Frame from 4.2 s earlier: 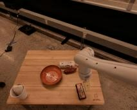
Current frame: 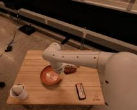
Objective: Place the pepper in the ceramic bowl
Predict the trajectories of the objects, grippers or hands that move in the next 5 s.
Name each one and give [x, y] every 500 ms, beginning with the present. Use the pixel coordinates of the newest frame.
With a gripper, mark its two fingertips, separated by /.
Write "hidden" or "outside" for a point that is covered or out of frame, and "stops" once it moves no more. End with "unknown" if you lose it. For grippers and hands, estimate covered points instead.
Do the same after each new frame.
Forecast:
robot's right gripper: [61, 78]/[60, 77] [61, 79]/[58, 76] [61, 79]/[57, 75] [66, 79]/[59, 69] [73, 72]/[65, 63] [73, 74]/[65, 64] [75, 75]/[66, 66] [76, 77]/[67, 68] [76, 77]/[68, 68] [76, 77]/[68, 68] [75, 76]/[69, 69]

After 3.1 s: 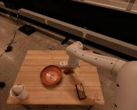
dark red pepper packet: [70, 70] [70, 70] [70, 71] [70, 71] [71, 73] [70, 72] [69, 69] [65, 68] [59, 70] [55, 71] [55, 73]
robot's right gripper: [75, 76]/[67, 66] [76, 77]/[67, 68] [76, 77]/[68, 68] [76, 76]/[68, 68] [74, 76]/[69, 70] [72, 72]/[71, 71] [71, 67]/[71, 67] [61, 68]/[61, 67] [59, 69]/[58, 68] [60, 72]/[54, 67] [60, 74]/[52, 67]

